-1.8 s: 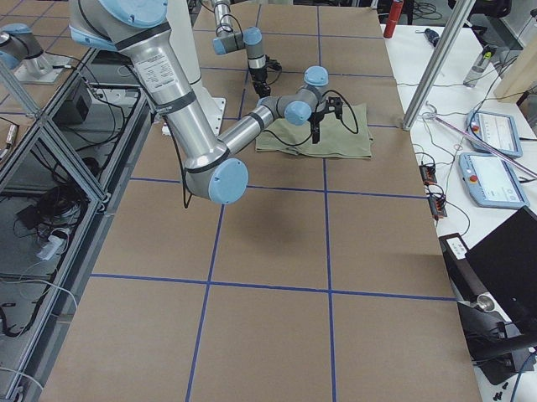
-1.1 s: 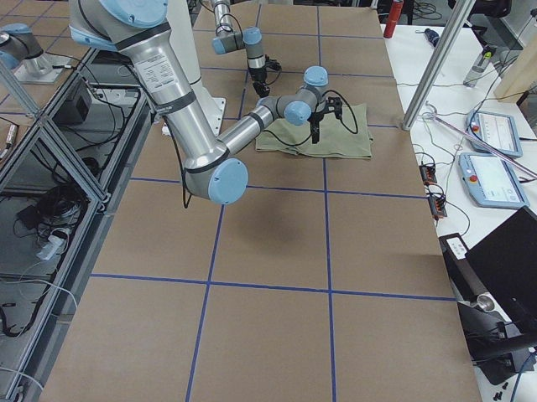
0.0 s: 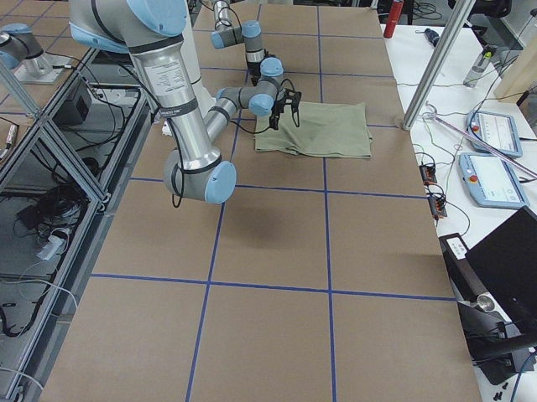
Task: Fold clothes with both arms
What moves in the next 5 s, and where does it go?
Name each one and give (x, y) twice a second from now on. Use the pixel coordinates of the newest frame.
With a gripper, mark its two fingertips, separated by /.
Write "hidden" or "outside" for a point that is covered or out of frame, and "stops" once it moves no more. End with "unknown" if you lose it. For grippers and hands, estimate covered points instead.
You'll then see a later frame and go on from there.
olive green shirt: (314, 128) (314, 128) (314, 128) (314, 128) (314, 128) (312, 128) (309, 127) (304, 126) (298, 125) (291, 123) (298, 123)
robot's left gripper: (260, 100)/(260, 100) (260, 100)/(260, 100) (260, 100)/(260, 101) (260, 100)/(260, 101) (260, 100)/(260, 101) (260, 100)/(261, 100) (260, 100)/(260, 100) (253, 97)/(254, 97) (234, 89)/(234, 89) (241, 81)/(241, 82) (277, 79)/(277, 79)
robot's right gripper: (277, 120)/(270, 135) (269, 131)/(259, 144) (265, 133)/(253, 145) (263, 135)/(252, 147) (262, 137)/(253, 147) (258, 140)/(254, 143) (257, 135)/(256, 136) (254, 131)/(253, 131) (236, 123)/(235, 124) (247, 116)/(247, 116) (279, 112)/(279, 112)

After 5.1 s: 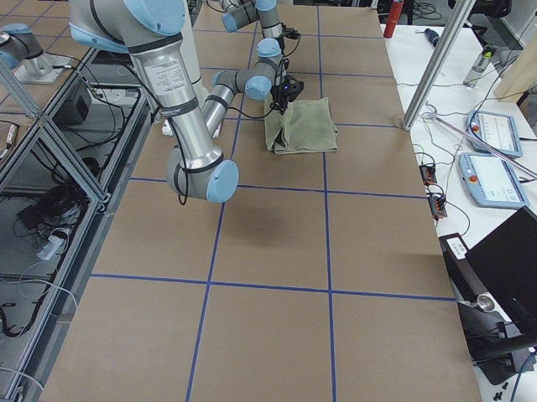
robot's left gripper: (283, 79)/(283, 79) (302, 83)/(302, 83) (318, 86)/(319, 86) (334, 85)/(340, 88) (328, 72)/(337, 77) (327, 55)/(332, 60) (328, 50)/(333, 55) (328, 49)/(333, 54) (329, 47)/(335, 51) (331, 43)/(336, 48) (331, 22)/(332, 29)
robot's right gripper: (285, 111)/(285, 112) (310, 114)/(309, 114) (321, 120)/(320, 120) (336, 120)/(330, 128) (339, 113)/(330, 127) (317, 109)/(311, 123) (303, 115)/(302, 128) (316, 114)/(317, 126) (330, 115)/(331, 127) (344, 109)/(346, 121) (356, 126)/(361, 142)

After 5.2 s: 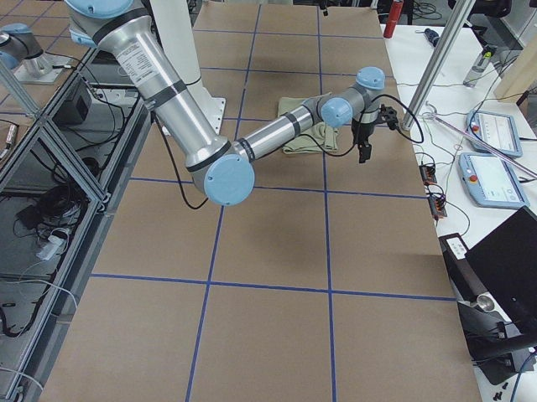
robot's left gripper: (329, 10)/(326, 18) outside/(315, 5) outside/(311, 1) outside outside outside/(291, 0) stops
robot's right gripper: (356, 143)/(362, 160) (342, 199)/(349, 222) (323, 237)/(328, 265) (320, 249)/(323, 277) (314, 257)/(315, 286) (303, 263)/(302, 293) (296, 269)/(293, 300) (301, 262)/(296, 293) (302, 259)/(297, 290) (301, 260)/(297, 290) (298, 264)/(297, 295)

